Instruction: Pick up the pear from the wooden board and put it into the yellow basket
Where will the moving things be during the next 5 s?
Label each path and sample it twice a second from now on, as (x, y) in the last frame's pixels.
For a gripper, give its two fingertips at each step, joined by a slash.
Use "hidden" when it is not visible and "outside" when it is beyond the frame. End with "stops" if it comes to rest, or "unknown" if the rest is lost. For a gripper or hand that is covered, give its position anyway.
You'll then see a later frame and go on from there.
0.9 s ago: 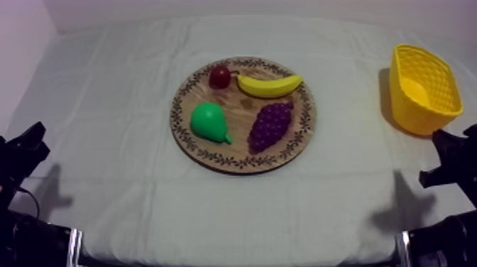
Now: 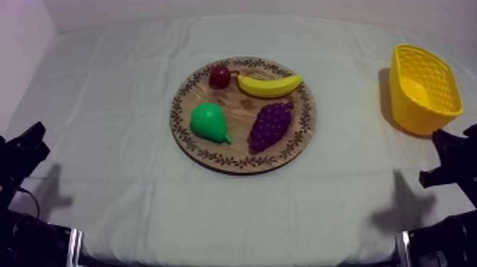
right gripper: (435, 134)/(422, 180) (439, 129)/(426, 169) (437, 76)/(435, 107) (424, 13)/(438, 32) outside (278, 20)/(299, 27) (255, 50)/(268, 64) (232, 80)/(236, 101) (209, 110)/(205, 139) (212, 110)/(209, 137) (216, 111)/(212, 136)

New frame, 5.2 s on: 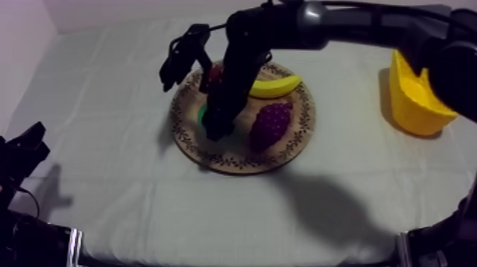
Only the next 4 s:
green toy pear: (215, 118) (274, 53) (330, 5) (379, 25) (428, 45) (417, 87) (416, 95) (426, 102) (424, 104)
right gripper: (217, 111)/(214, 136) outside outside outside (437, 46)/(415, 41) (443, 55)/(411, 43) (467, 40)/(438, 29) (476, 85)/(459, 70) (448, 124)/(435, 141)

